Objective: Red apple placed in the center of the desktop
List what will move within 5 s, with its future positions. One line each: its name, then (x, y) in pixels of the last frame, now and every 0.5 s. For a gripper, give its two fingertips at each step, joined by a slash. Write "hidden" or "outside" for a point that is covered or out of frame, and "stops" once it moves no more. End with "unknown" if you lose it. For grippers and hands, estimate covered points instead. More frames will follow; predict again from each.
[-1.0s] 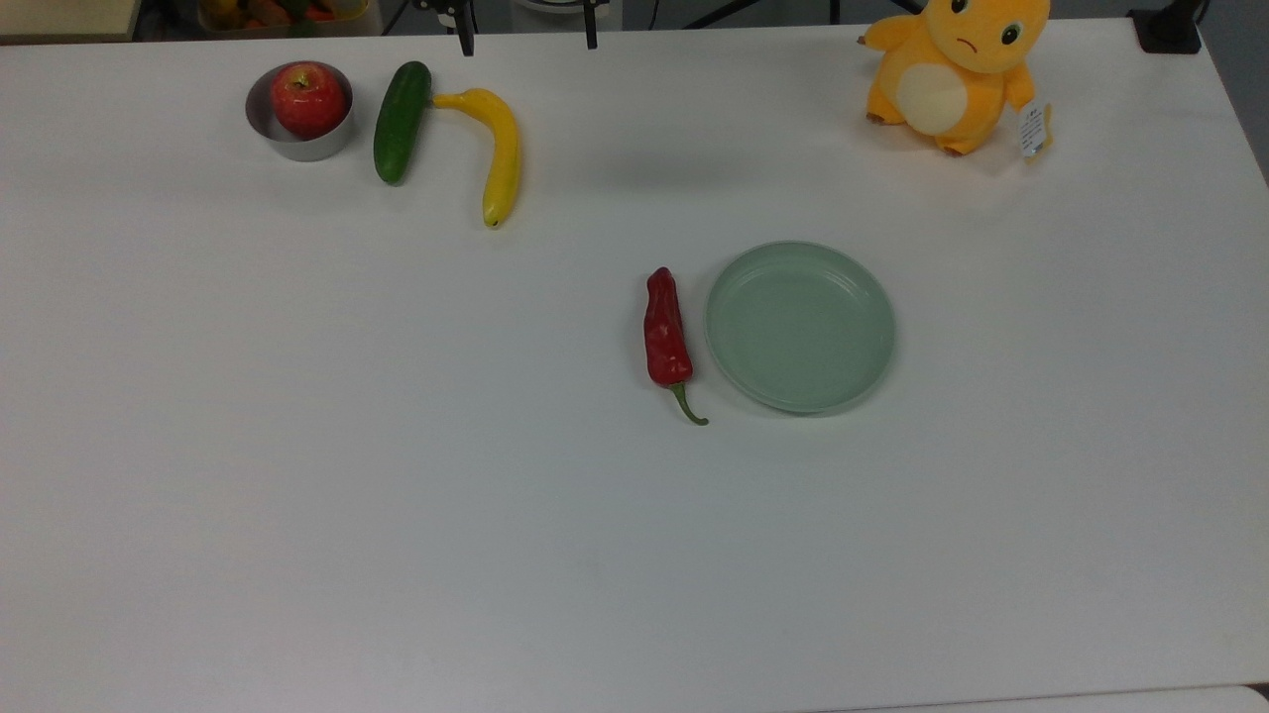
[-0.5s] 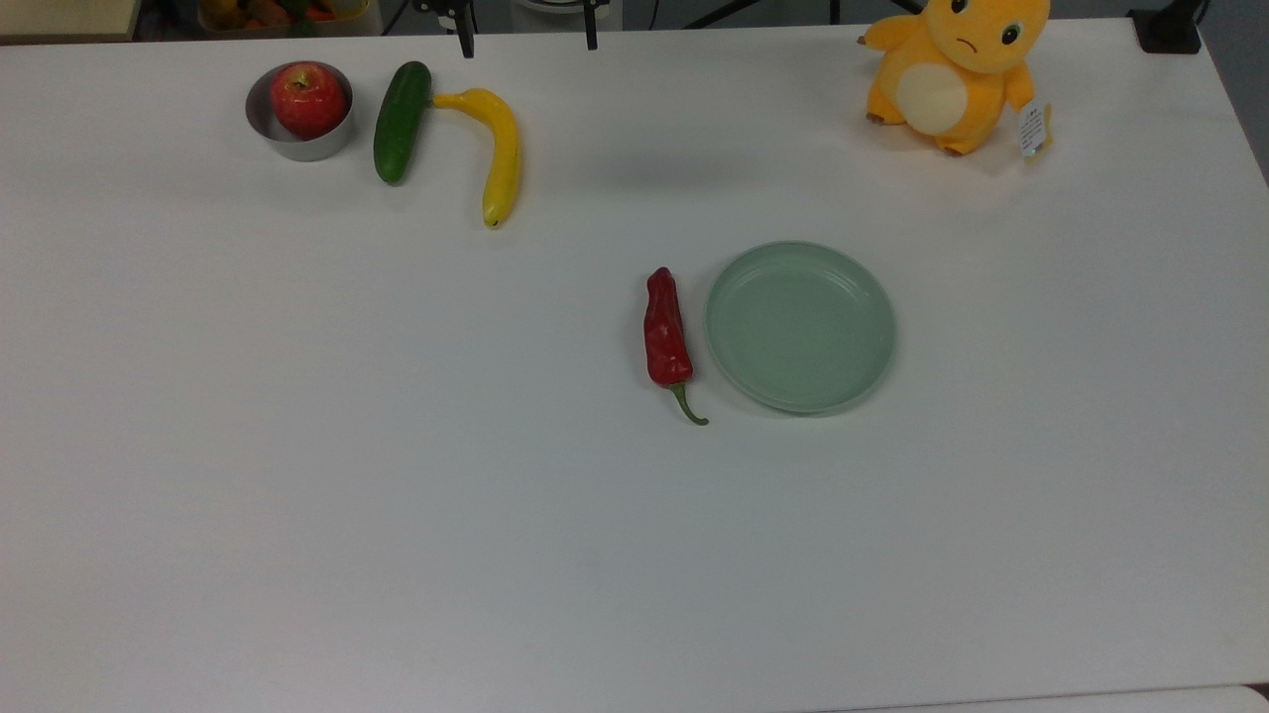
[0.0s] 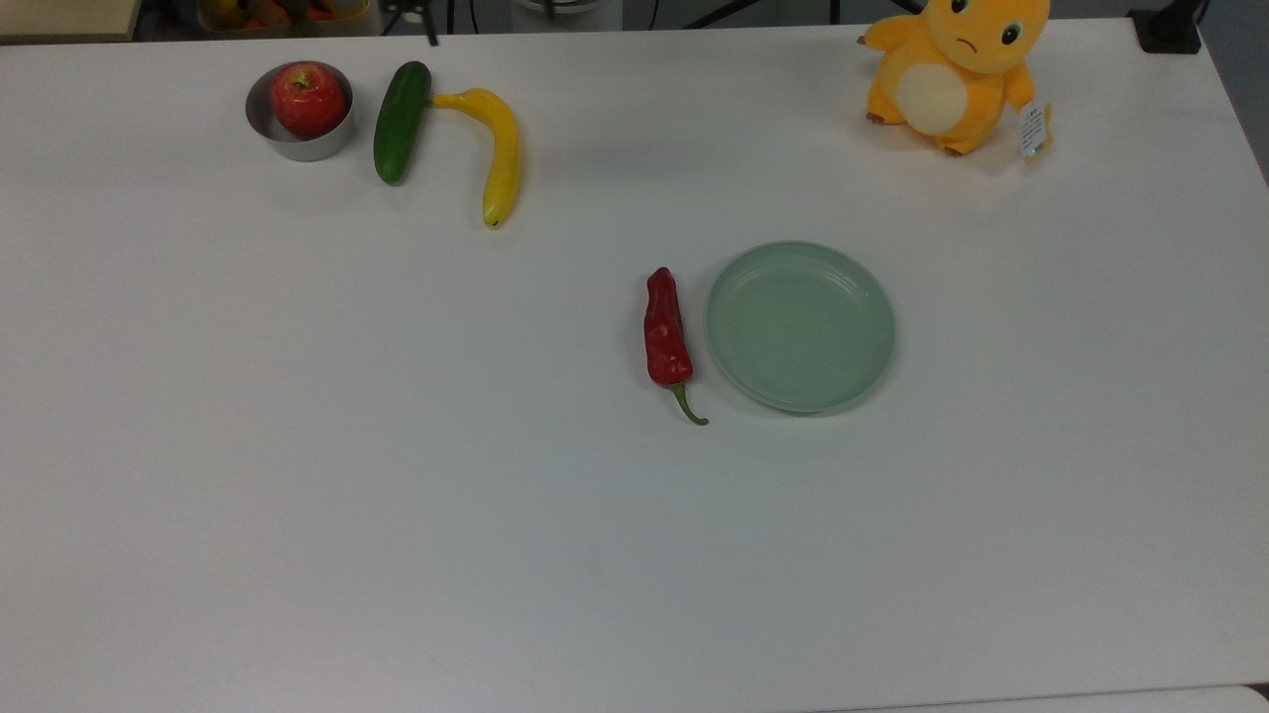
red apple: (307, 99) (307, 99) (307, 99) (307, 99) (309, 101) (311, 99) (310, 99) (304, 90) (292, 61) (328, 52) (413, 89)
black two-finger gripper: (434, 44)/(551, 20) (326, 46)/(414, 0) (295, 53)/(352, 0) (280, 98)/(335, 49) (278, 123)/(339, 77) (283, 121)/(339, 81) (285, 117)/(335, 80) (277, 106)/(327, 70) (261, 75)/(317, 40) (292, 66)/(363, 32) (371, 101)/(450, 71)

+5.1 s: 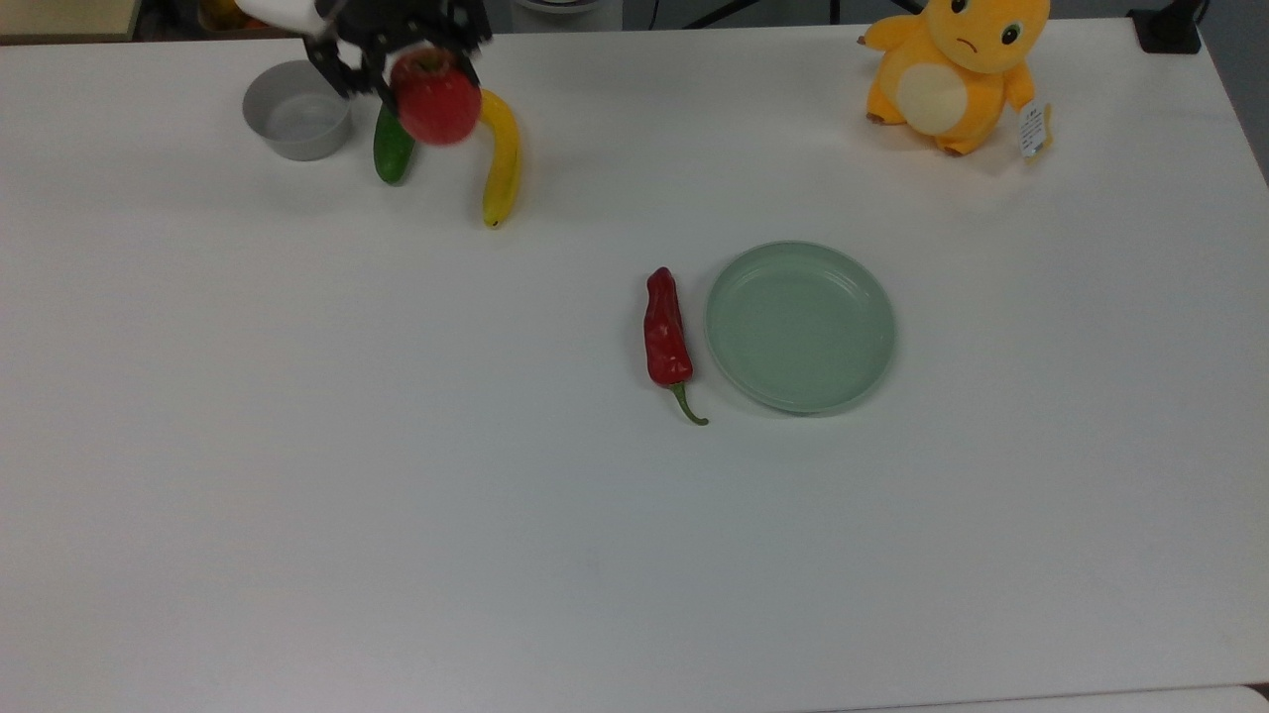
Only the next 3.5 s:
red apple: (436, 99) (489, 237) (516, 303) (524, 329) stops
black two-finger gripper: (393, 111)/(474, 81) (450, 247)/(527, 224) (478, 311)/(554, 293) (483, 335)/(567, 318) (473, 324)/(569, 307) (458, 248)/(564, 231) (442, 137)/(559, 121) outside

